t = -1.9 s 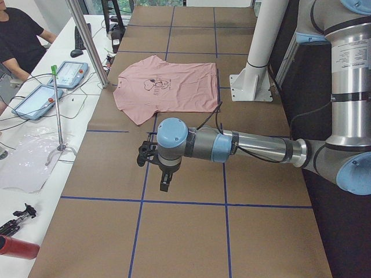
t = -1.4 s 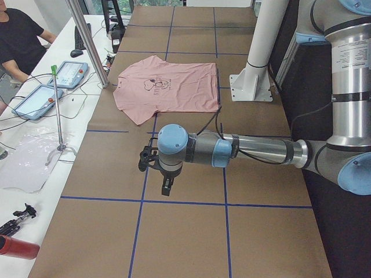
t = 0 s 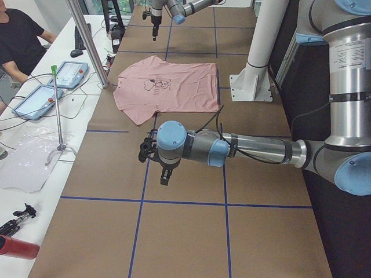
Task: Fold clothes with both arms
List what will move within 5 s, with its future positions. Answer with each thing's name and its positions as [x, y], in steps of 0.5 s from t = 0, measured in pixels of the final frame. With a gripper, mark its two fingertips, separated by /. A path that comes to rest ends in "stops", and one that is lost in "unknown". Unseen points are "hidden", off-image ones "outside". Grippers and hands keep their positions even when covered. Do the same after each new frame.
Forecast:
robot's right gripper: [155, 41]/[156, 36] [152, 54]/[154, 48] [154, 57]/[156, 52] [154, 57]/[156, 53] [155, 56]/[155, 56] [153, 55]/[153, 55] [152, 56]/[154, 53] [152, 57]/[155, 52] [153, 57]/[155, 54] [153, 56]/[153, 56] [149, 64]/[149, 63]

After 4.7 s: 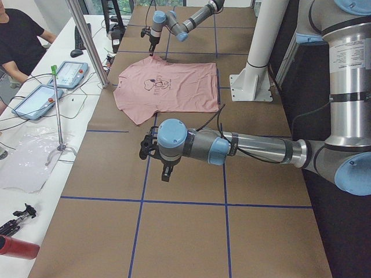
robot's left gripper: [167, 176]/[173, 156] [167, 174]/[173, 155] [164, 171]/[170, 152] [145, 147]/[149, 129] [136, 128]/[137, 114] [134, 126]/[134, 114] [135, 127]/[135, 118] [137, 127]/[137, 120] [137, 121]/[137, 121] [140, 103]/[140, 103] [139, 96]/[139, 96]
robot's right gripper: [151, 57]/[151, 57] [149, 67]/[149, 67] [146, 71]/[147, 69] [149, 68]/[152, 62] [158, 56]/[160, 51] [162, 47]/[164, 43] stops

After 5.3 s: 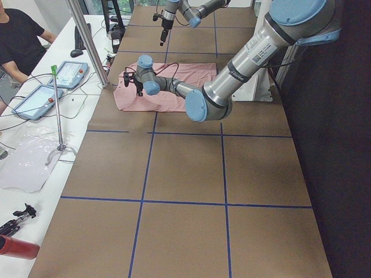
robot's left gripper: [137, 94]/[137, 94] [140, 92]/[140, 88] [159, 89]/[158, 81] [167, 90]/[166, 82] [168, 91]/[167, 83] [168, 92]/[167, 84] [168, 92]/[167, 84] [168, 92]/[167, 84] [177, 92]/[175, 83] [202, 101]/[198, 93] [212, 111]/[207, 104]
robot's right gripper: [161, 46]/[163, 43] [162, 47]/[165, 44] [184, 59]/[188, 56] [205, 65]/[209, 62] [209, 65]/[213, 61] [210, 65]/[214, 61] [211, 65]/[215, 62] [214, 64]/[214, 64] stops

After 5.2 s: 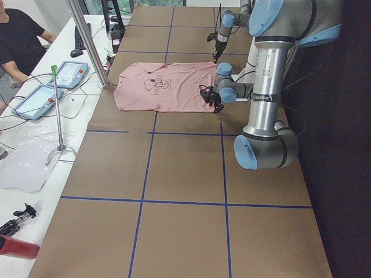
pink T-shirt: [166, 87] [166, 87] [166, 87] [166, 87] [167, 87] [167, 87] [168, 86] [162, 86] [156, 86] [153, 86] [151, 86]
robot's left gripper: [215, 113]/[210, 106] [218, 113]/[214, 107] [219, 112]/[216, 107] [218, 110]/[218, 110] [221, 101]/[221, 101] [226, 92]/[226, 92] [200, 89]/[200, 89] [171, 90]/[171, 90] [161, 90]/[161, 90] [143, 93]/[143, 93] [135, 101]/[135, 101]
robot's right gripper: [215, 62]/[215, 62] [215, 63]/[215, 62] [215, 63]/[215, 63] [215, 63]/[215, 63] [216, 60]/[216, 60] [216, 52]/[216, 52] [193, 52]/[193, 52] [170, 46]/[170, 46] [159, 44]/[159, 44] [146, 46]/[146, 46] [142, 54]/[142, 53]

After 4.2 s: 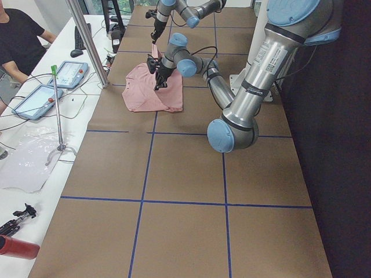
pink T-shirt: [154, 86] [152, 86] [151, 86] [150, 87] [150, 87] [150, 87] [150, 87] [150, 87] [151, 87] [166, 82] [181, 78]
robot's left gripper: [152, 90]/[152, 90] [138, 97]/[138, 97] [132, 105]/[132, 105] [130, 106]/[129, 105] [130, 108]/[129, 105] [137, 108]/[136, 104] [141, 109]/[140, 104] [141, 109]/[141, 104] [141, 109]/[141, 104] [141, 109]/[141, 105] [142, 106]/[141, 101]
robot's right gripper: [151, 44]/[151, 44] [144, 50]/[144, 50] [142, 57]/[142, 57] [141, 59]/[141, 59] [140, 59]/[141, 59] [142, 60]/[147, 56] [168, 62]/[174, 58] [174, 64]/[178, 61] [174, 64]/[178, 61] [177, 62]/[177, 62] [193, 57]/[193, 57]

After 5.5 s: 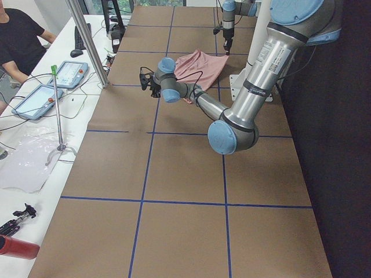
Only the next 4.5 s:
pink T-shirt: [195, 74] [200, 74] [201, 74] [201, 74] [201, 74] [201, 74] [199, 75] [196, 77] [187, 83] [174, 92]
robot's left gripper: [153, 96]/[152, 90] [177, 91]/[173, 80] [200, 96]/[196, 87] [202, 101]/[198, 94] [199, 102]/[196, 96] [198, 101]/[196, 97] [196, 100]/[196, 99] [189, 99]/[189, 99] [162, 103]/[162, 103] [133, 106]/[133, 106]
robot's right gripper: [228, 54]/[228, 54] [237, 55]/[239, 52] [214, 49]/[219, 47] [210, 49]/[216, 47] [210, 49]/[215, 47] [209, 49]/[214, 47] [209, 49]/[214, 47] [208, 49]/[214, 46] [207, 48]/[212, 46] [205, 50]/[211, 48]

